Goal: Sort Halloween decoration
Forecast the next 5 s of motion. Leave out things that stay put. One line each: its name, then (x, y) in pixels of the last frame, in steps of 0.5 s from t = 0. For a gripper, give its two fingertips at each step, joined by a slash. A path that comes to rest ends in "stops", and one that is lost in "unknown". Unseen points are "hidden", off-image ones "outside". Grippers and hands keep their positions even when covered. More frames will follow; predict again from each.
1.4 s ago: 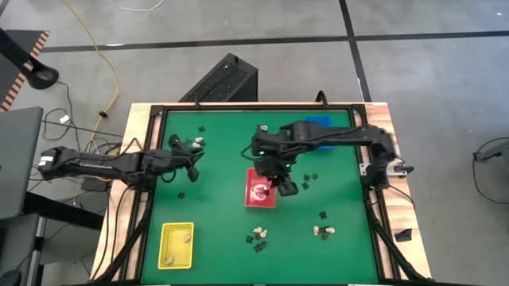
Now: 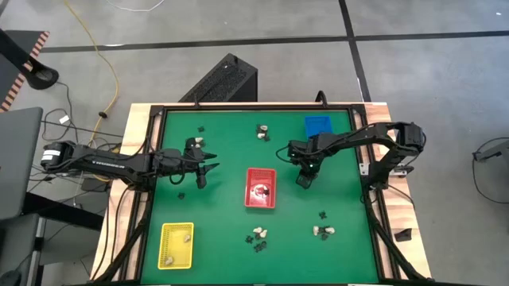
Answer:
robot's right gripper: (305, 182)/(307, 178) (301, 178)/(302, 175) (298, 177)/(299, 176) (299, 192)/(302, 184) (303, 192)/(307, 184) (304, 194)/(306, 187) (302, 193)/(303, 190) (293, 192)/(294, 189) (295, 197)/(298, 188) (296, 199)/(298, 189) (297, 200)/(299, 190)

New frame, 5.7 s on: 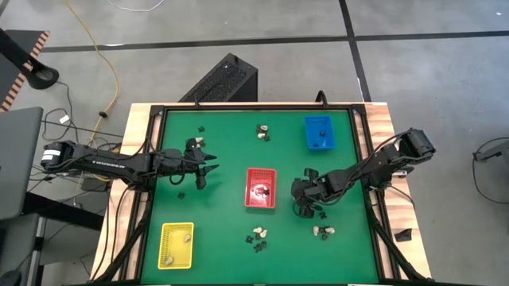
robot's left gripper: (217, 158)/(219, 165) (217, 158)/(219, 165) (217, 158)/(219, 165) (217, 158)/(219, 165) (210, 168)/(212, 175) (185, 191)/(185, 198) (184, 191)/(183, 201) (202, 160)/(203, 171) (197, 143)/(198, 153) stops
robot's right gripper: (297, 199)/(298, 193) (275, 194)/(275, 187) (263, 185)/(262, 176) (259, 185)/(258, 172) (256, 184)/(255, 171) (261, 181)/(259, 168) (262, 175)/(261, 163) stops

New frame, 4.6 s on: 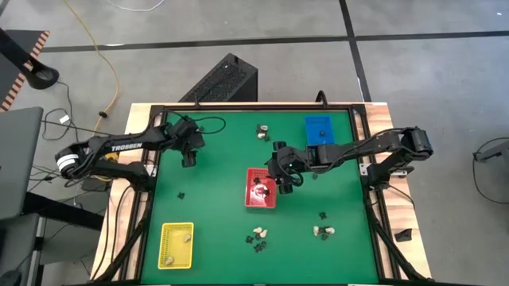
small white skull: hidden hidden hidden hidden hidden hidden (206, 189) (199, 232) (197, 237) (191, 239) (189, 237)
robot's left gripper: (197, 141)/(198, 151) (197, 143)/(198, 152) (195, 145)/(196, 154) (194, 147)/(195, 155) (195, 148)/(196, 154) (199, 152)/(199, 158) (209, 189)/(207, 193) (207, 215)/(206, 218) (207, 223)/(205, 231) (209, 230)/(207, 241) (203, 232)/(202, 243)
robot's right gripper: (266, 177)/(265, 165) (266, 177)/(265, 165) (266, 177)/(265, 165) (266, 177)/(265, 165) (266, 177)/(265, 165) (266, 177)/(265, 165) (266, 177)/(265, 165) (265, 177)/(264, 165) (262, 180)/(261, 168) (264, 193)/(262, 180) (266, 203)/(263, 190)

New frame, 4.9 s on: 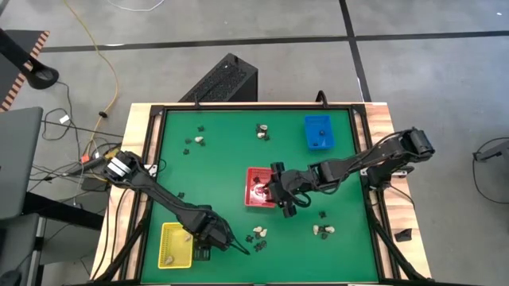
robot's left gripper: (204, 233)/(204, 243) (201, 230)/(201, 241) (201, 231)/(200, 241) (200, 230)/(199, 240) (200, 231)/(199, 241) (201, 233)/(200, 238) (203, 234)/(202, 238) (201, 236)/(201, 238) (208, 236)/(208, 236) (211, 233)/(211, 233) (189, 240)/(189, 240)

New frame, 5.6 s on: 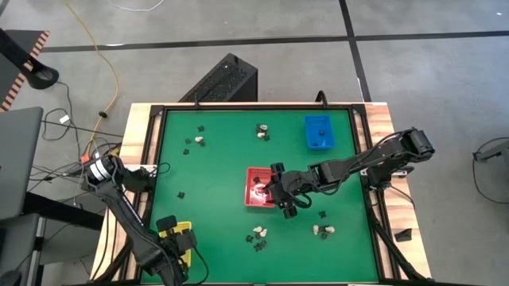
robot's left gripper: (181, 242)/(181, 243) (191, 223)/(192, 231) (213, 185)/(215, 190) (221, 171)/(221, 176) stops
robot's right gripper: (266, 203)/(263, 190) (266, 202)/(263, 190) (280, 182)/(280, 169) (287, 156)/(291, 146) (268, 131)/(273, 123) (259, 129)/(264, 122) (262, 130)/(266, 123) (266, 133)/(269, 126) (265, 141)/(268, 134) stops

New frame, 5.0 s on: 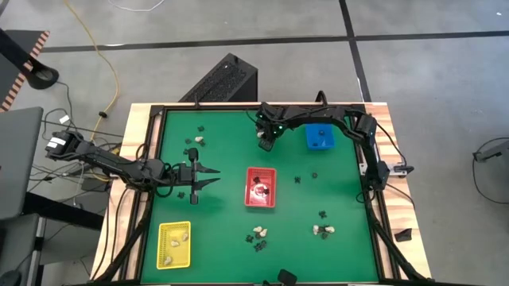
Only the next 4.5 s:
robot's right gripper: (265, 141)/(267, 137) (269, 140)/(269, 139) (261, 168)/(261, 167) (257, 193)/(257, 191) (265, 191)/(265, 183) (295, 190)/(296, 182) (312, 187)/(317, 180) (322, 218)/(327, 211) (331, 234)/(334, 224) (330, 234)/(332, 224)

